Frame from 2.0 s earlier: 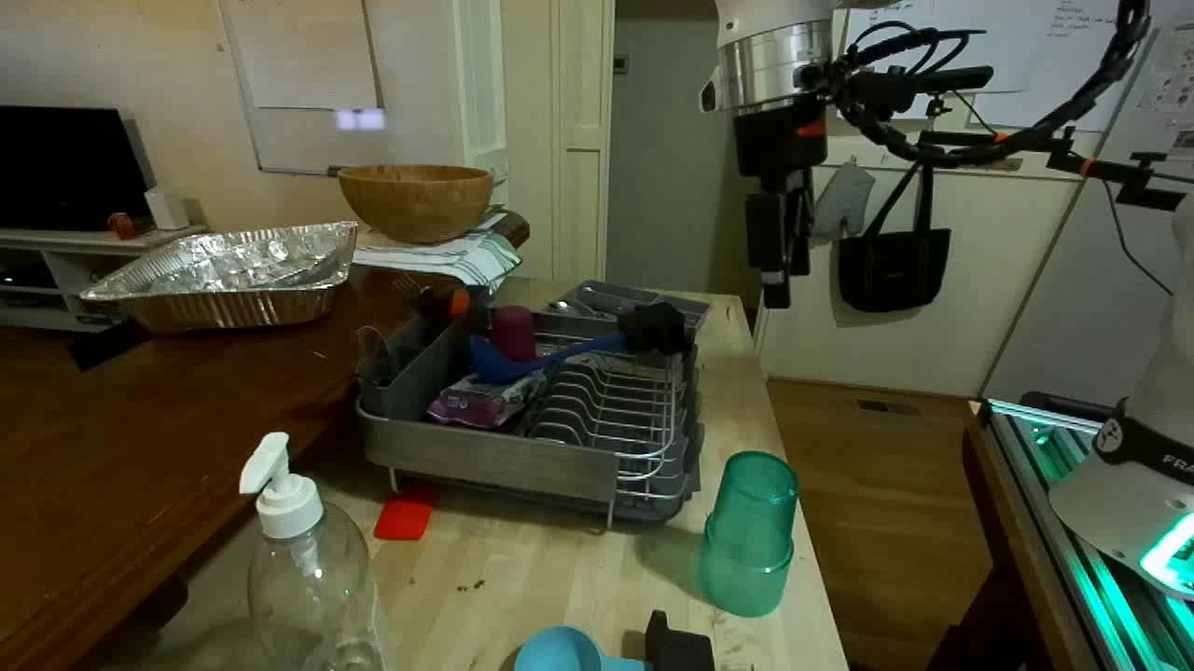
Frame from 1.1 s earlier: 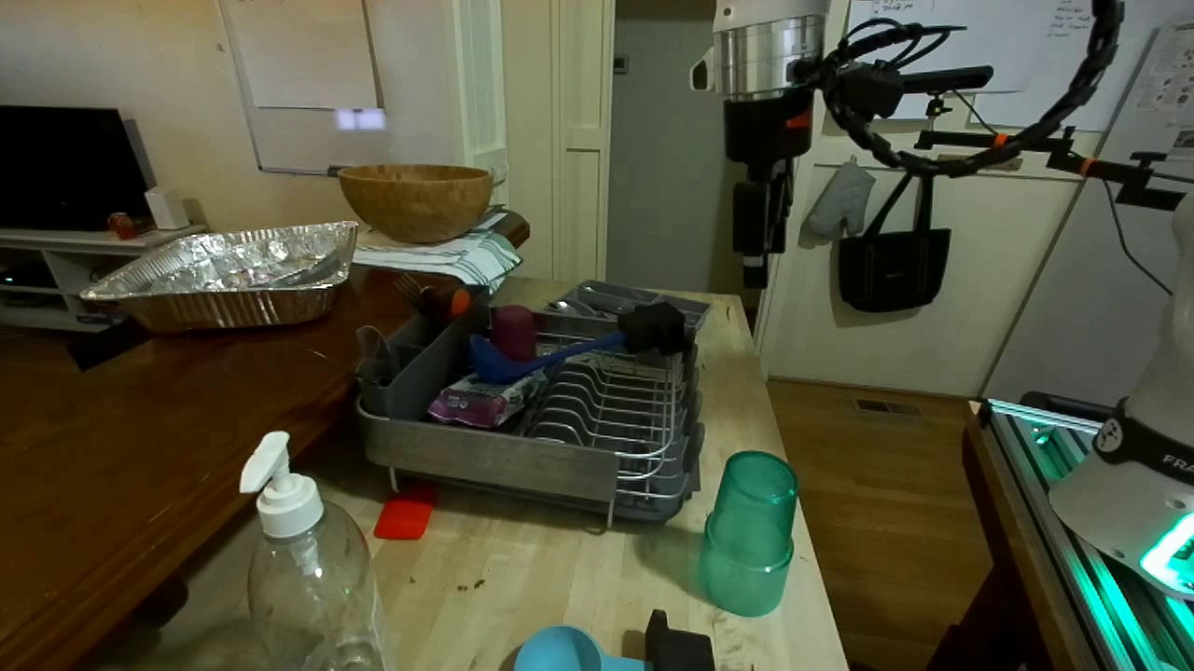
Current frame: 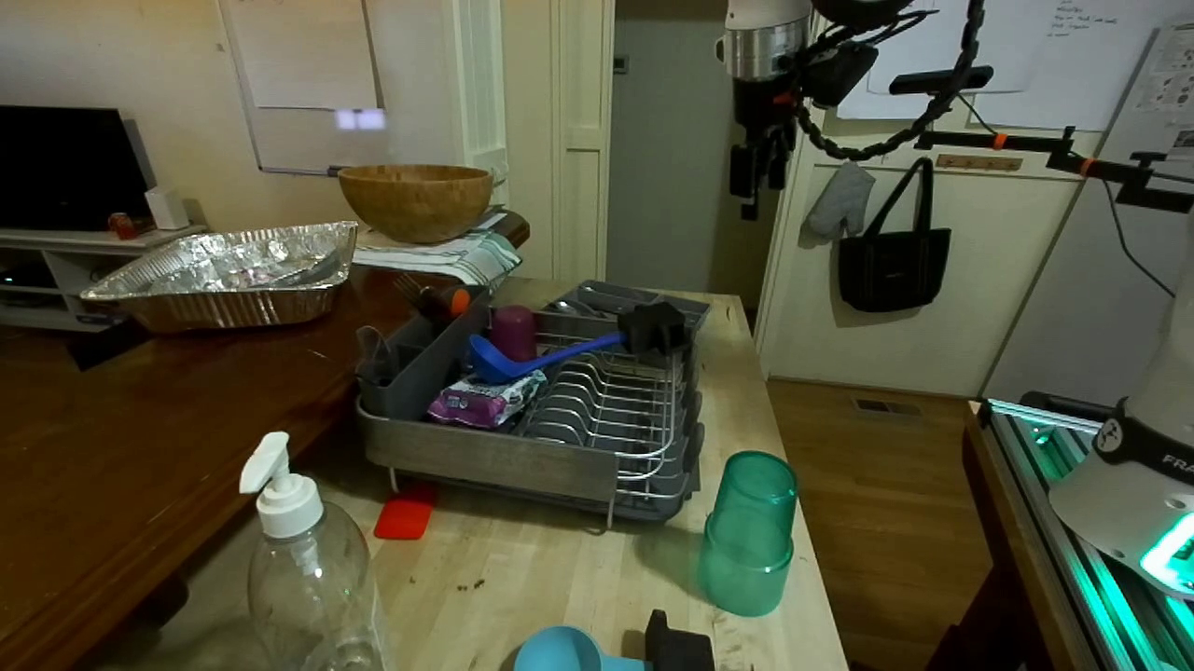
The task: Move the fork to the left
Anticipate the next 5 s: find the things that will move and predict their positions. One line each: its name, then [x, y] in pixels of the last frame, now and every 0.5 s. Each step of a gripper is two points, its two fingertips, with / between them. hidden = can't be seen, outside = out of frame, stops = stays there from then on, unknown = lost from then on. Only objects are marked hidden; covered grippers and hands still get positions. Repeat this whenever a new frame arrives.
gripper: [774, 188]/[751, 218] [739, 230]/[724, 248] [719, 238]/[708, 254] [709, 249]/[697, 265] [667, 283]/[647, 302] [661, 281]/[643, 299] [645, 292]/[627, 312] [632, 310]/[614, 331] [628, 314]/[609, 335] [653, 310]/[635, 334] [657, 311]/[640, 338]

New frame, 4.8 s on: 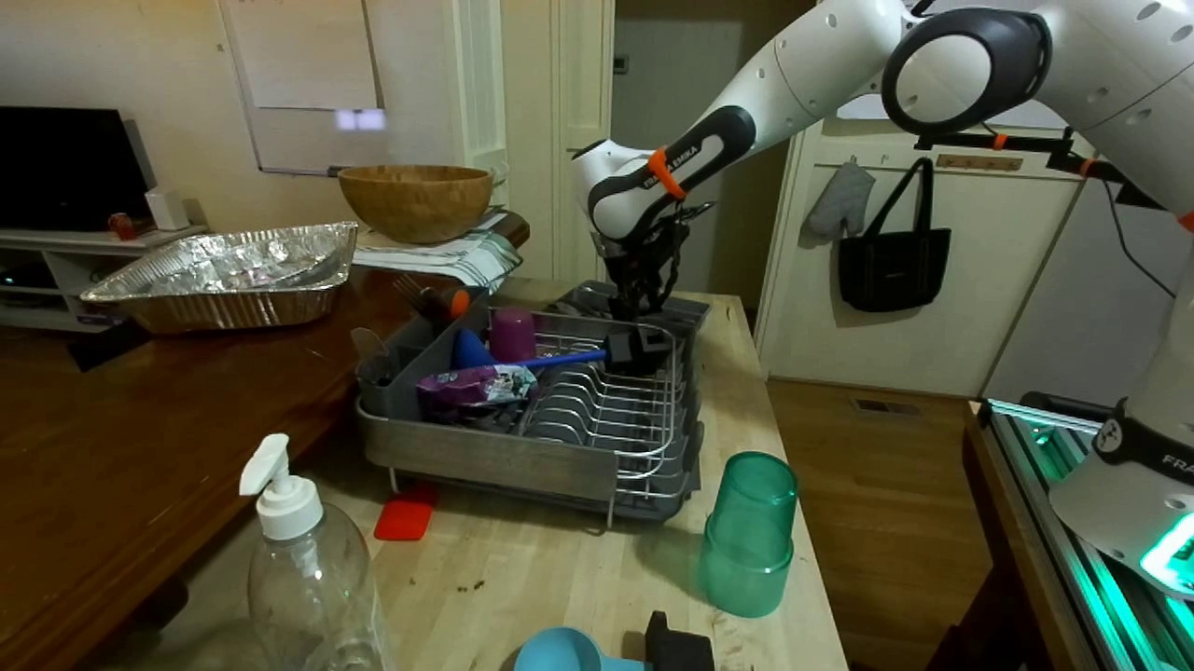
silver fork: [601, 311] [601, 311] [601, 311] [598, 312] [600, 306] [606, 287] [613, 269] [572, 258] [546, 217] [527, 196] [483, 200]
gripper: [657, 310]/[638, 336] [654, 314]/[639, 340] [631, 329]/[628, 338] [616, 331]/[616, 333] [615, 313]/[615, 314] [621, 273]/[621, 274] [642, 268]/[642, 268] [605, 265]/[605, 266] [578, 225]/[578, 225] [572, 222]/[573, 223] [524, 231]/[524, 232]

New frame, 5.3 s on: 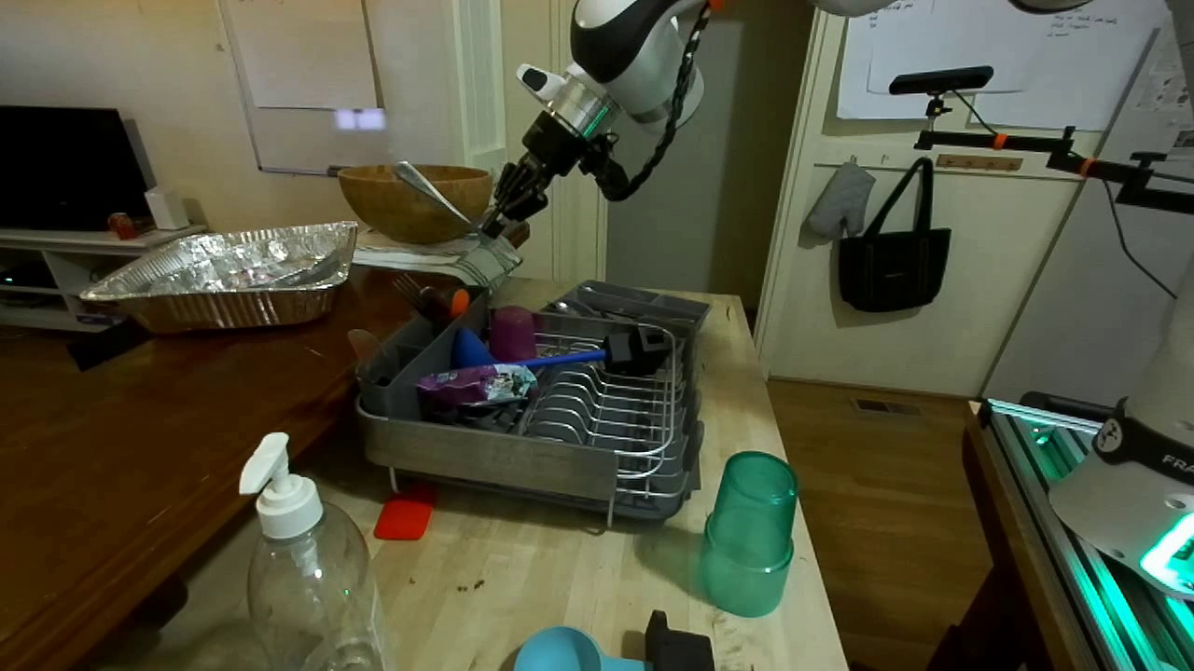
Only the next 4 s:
silver fork: [446, 203] [415, 222] [390, 242] [388, 239] [392, 246] [392, 273] [399, 281] stops
gripper: [488, 235]/[488, 236] [452, 250]/[453, 252] [433, 271]/[433, 272] [432, 271]/[433, 272] [433, 274]/[434, 275] [433, 282]/[436, 286] [427, 269]/[444, 292] [431, 251]/[451, 282] [446, 248]/[468, 280]

